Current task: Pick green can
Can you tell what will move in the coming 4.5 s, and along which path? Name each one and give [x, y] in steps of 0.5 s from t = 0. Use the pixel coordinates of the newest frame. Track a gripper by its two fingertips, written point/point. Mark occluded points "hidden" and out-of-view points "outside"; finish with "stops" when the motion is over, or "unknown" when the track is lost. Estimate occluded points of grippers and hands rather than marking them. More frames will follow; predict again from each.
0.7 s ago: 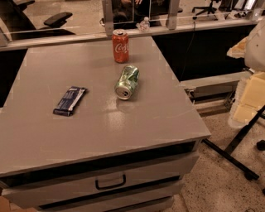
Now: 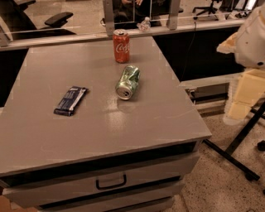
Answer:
robot gripper: [217, 50]/[228, 123] [192, 45]/[216, 114] [168, 41]/[203, 105] [151, 38]/[194, 99] [143, 37]/[191, 90] [131, 38]/[186, 81] [116, 49]/[175, 80] [109, 58]/[164, 83] [105, 67]/[155, 87] [109, 78]/[145, 91]

